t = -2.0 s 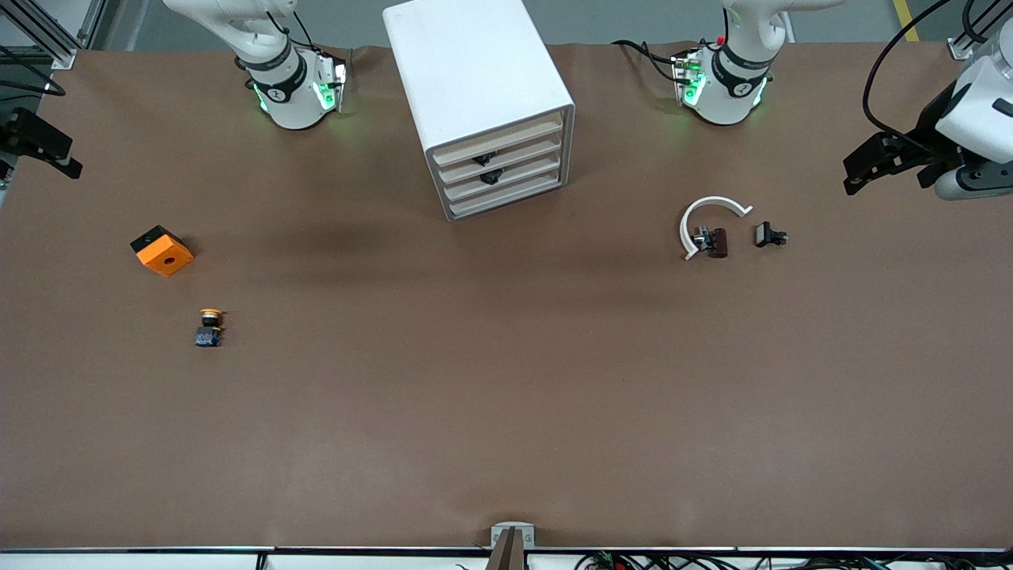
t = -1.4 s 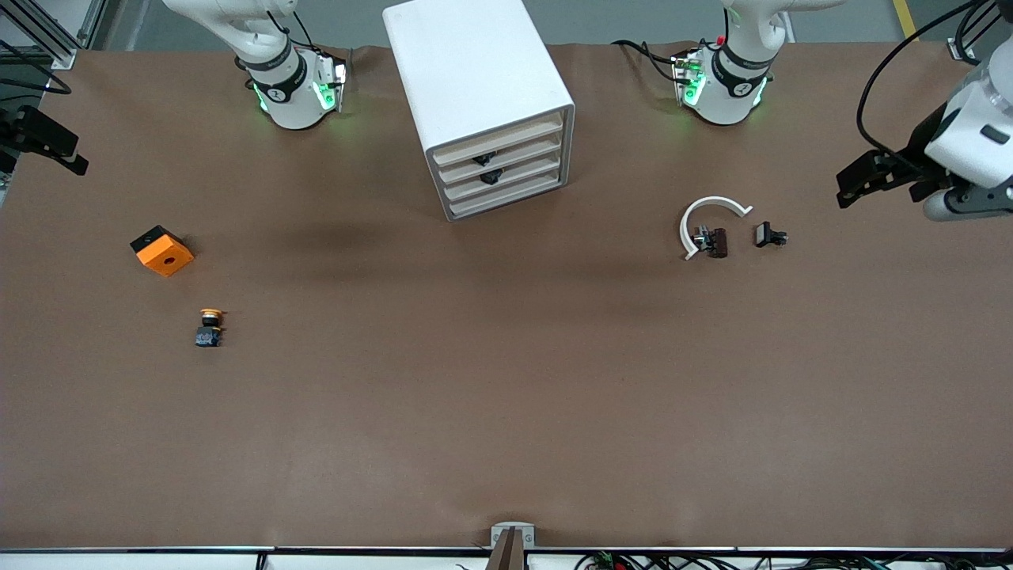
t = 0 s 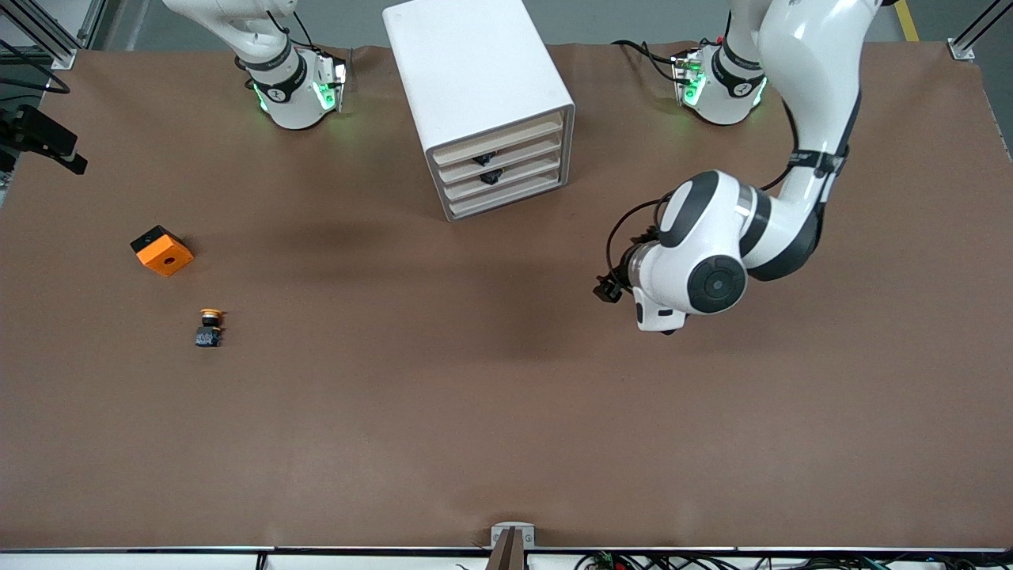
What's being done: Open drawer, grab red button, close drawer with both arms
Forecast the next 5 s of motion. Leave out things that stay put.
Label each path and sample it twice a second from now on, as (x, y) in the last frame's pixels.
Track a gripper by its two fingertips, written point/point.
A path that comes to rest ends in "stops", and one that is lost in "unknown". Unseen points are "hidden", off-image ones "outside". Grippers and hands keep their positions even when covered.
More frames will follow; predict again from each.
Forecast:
white drawer: (489, 130) (489, 130) (489, 130) (489, 130) (489, 130) (489, 130) (496, 148) (507, 175) stops
red push button: (491, 150) (491, 150) (491, 150) (491, 150) (491, 150) (491, 150) (498, 167) (508, 194) stops
robot's left gripper: (602, 278)/(633, 243) (576, 271)/(581, 227) (526, 238)/(522, 200) (510, 200)/(507, 170) (507, 174)/(505, 156) (505, 161)/(504, 156) (514, 183)/(514, 178) (526, 212)/(526, 207) (529, 237)/(526, 216) (554, 275)/(549, 236) (592, 306)/(595, 257)
robot's right gripper: (15, 167)/(83, 169) (11, 166)/(78, 169) (10, 166)/(77, 169) (13, 167)/(81, 170) (13, 167)/(81, 170) (8, 166)/(76, 169) (5, 167)/(73, 170) (27, 187)/(91, 190) (47, 210)/(109, 212) (78, 236)/(134, 239) (138, 224)/(191, 240)

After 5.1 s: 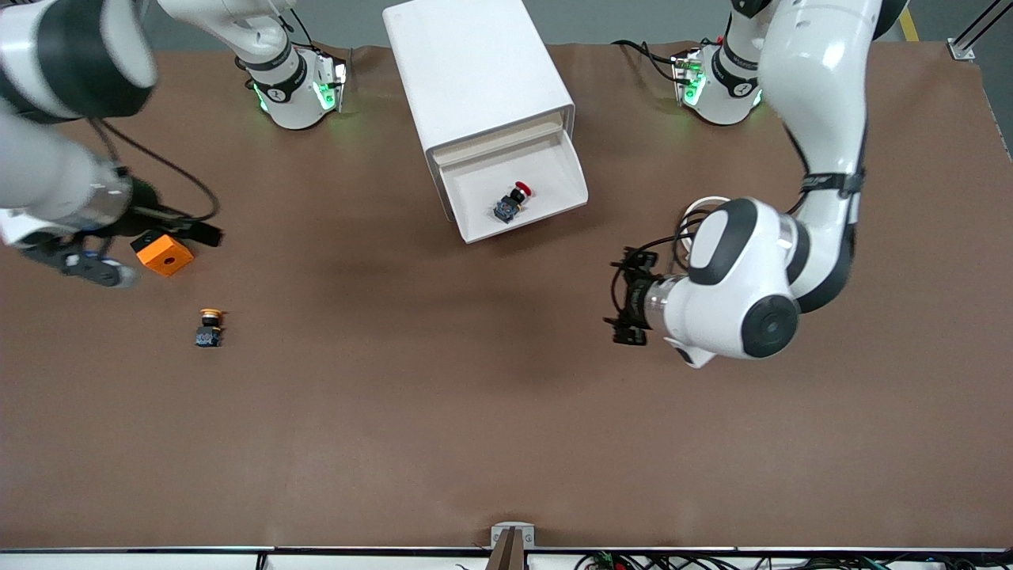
red push button: (511, 201) (511, 201) (511, 201) (511, 201) (511, 201) (511, 201) (511, 201) (511, 201) (490, 211) (411, 250) (331, 289)
robot's left gripper: (607, 316)/(612, 266) (670, 334)/(692, 285) (743, 325)/(788, 290) (791, 274)/(847, 254) (803, 225)/(861, 214) (806, 210)/(864, 201) (808, 214)/(866, 204) (808, 214)/(866, 204) (800, 221)/(857, 211) (744, 248)/(799, 243) (647, 281)/(696, 272)
robot's right gripper: (160, 220)/(214, 239) (327, 184)/(373, 211) (435, 177)/(476, 203) (484, 182)/(522, 206) (481, 191)/(518, 215) (483, 199)/(520, 222) (489, 204)/(518, 222) (499, 208)/(515, 218) (497, 214)/(514, 224) (415, 259)/(434, 269) (312, 309)/(333, 313)

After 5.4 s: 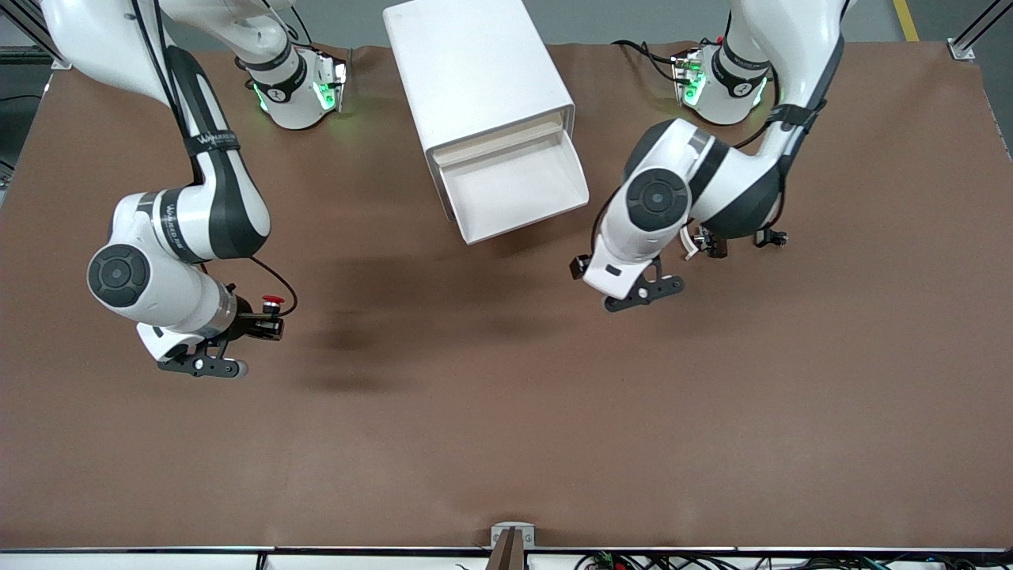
white drawer: (510, 182) (510, 182) (507, 177) (500, 158) (492, 137) stops
red push button: (271, 318) (263, 325) (259, 329) stops
robot's left gripper: (586, 273)/(631, 259) (556, 254)/(599, 244) (536, 230)/(579, 223) (520, 207)/(562, 203) (509, 185)/(550, 182) (502, 176)/(542, 171) (499, 179)/(540, 174) (536, 239)/(578, 226) (608, 270)/(653, 249) (703, 291)/(752, 266) (790, 275)/(849, 256)
robot's right gripper: (257, 332)/(277, 335) (250, 341)/(270, 342) (243, 342)/(262, 343) (242, 344)/(260, 344) (239, 344)/(257, 345) (242, 343)/(260, 344) (235, 342)/(267, 344) (222, 341)/(264, 344) (177, 318)/(226, 318) (102, 289)/(160, 290) (58, 273)/(121, 276)

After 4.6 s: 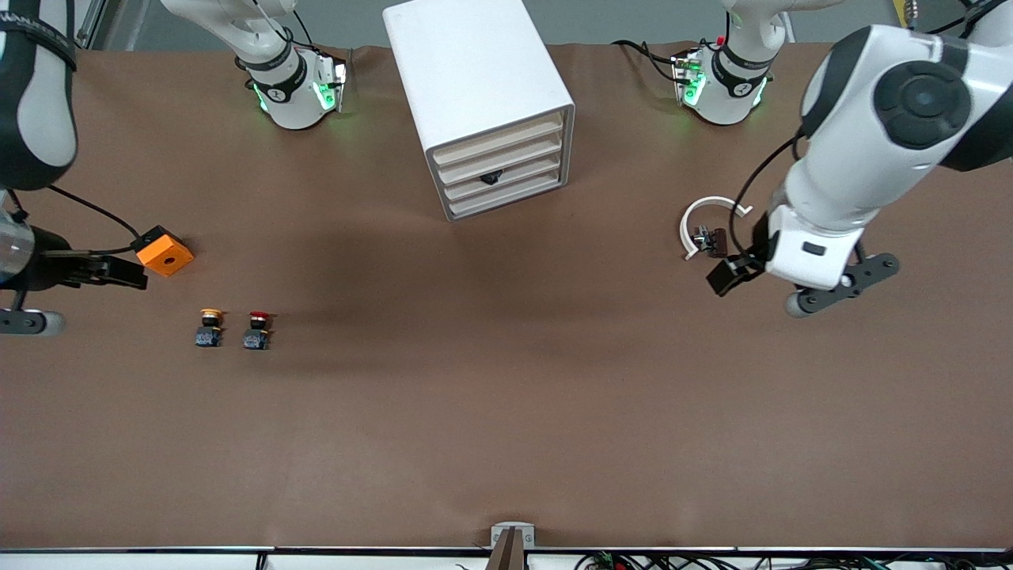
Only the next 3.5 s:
robot's left gripper: (719, 291)/(770, 266) (814, 261)/(875, 245) (856, 196)/(921, 187) (844, 178)/(909, 171) (834, 166)/(900, 160) (840, 159)/(906, 152) (844, 167)/(911, 161) (850, 169)/(917, 163)
robot's right gripper: (85, 283)/(145, 284) (53, 267)/(116, 270) (14, 248)/(79, 253) outside/(31, 194) outside/(63, 185) (19, 166)/(87, 159) (8, 158)/(75, 154) (6, 158)/(74, 155)

